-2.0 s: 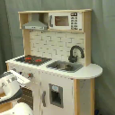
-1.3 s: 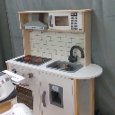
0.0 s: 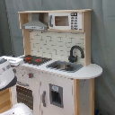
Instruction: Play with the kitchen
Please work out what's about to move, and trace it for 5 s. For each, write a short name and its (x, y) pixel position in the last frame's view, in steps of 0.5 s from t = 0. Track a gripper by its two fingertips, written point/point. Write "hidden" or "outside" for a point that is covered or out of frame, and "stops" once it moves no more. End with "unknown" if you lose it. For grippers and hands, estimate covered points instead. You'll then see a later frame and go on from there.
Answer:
gripper: (14, 56)/(23, 58) (16, 50)/(24, 50) (19, 44)/(27, 44) (23, 42)/(32, 42) (28, 39)/(37, 39) (34, 35)/(43, 35) (39, 31)/(47, 32) (42, 28)/(50, 29) (45, 27)/(53, 28) (47, 25)/(55, 26) (47, 25)/(55, 25)

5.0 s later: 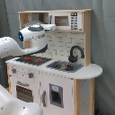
gripper: (47, 25)/(55, 25) (49, 24)/(53, 25) (51, 25)/(51, 25) (50, 25)/(50, 25) (49, 25)/(49, 25) (48, 25)/(48, 25) (47, 25)/(47, 25) (44, 25)/(52, 25) (42, 20)/(50, 21) (37, 15)/(44, 16) (31, 12)/(39, 13)

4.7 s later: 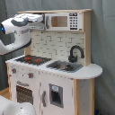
gripper: (35, 14)/(42, 15) (30, 11)/(37, 13) (27, 11)/(34, 14) (26, 12)/(32, 16) (25, 13)/(32, 18) (25, 14)/(31, 20) (25, 14)/(31, 22) (25, 15)/(31, 23) (27, 15)/(33, 24) (29, 15)/(35, 24) (30, 16)/(36, 26)

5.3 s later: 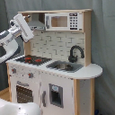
gripper: (31, 16)/(36, 26) (32, 15)/(37, 25) (36, 20)/(36, 21) (38, 22)/(38, 22) (40, 22)/(40, 22) (45, 22)/(45, 22) (48, 23)/(48, 23) (49, 25)/(49, 25) (47, 24)/(47, 24) (48, 26)/(48, 26) (50, 27)/(50, 27)

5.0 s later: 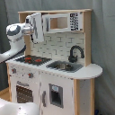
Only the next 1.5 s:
gripper: (50, 27)/(50, 27) (50, 29)/(50, 29) (48, 29)/(48, 29) (47, 22)/(48, 34)

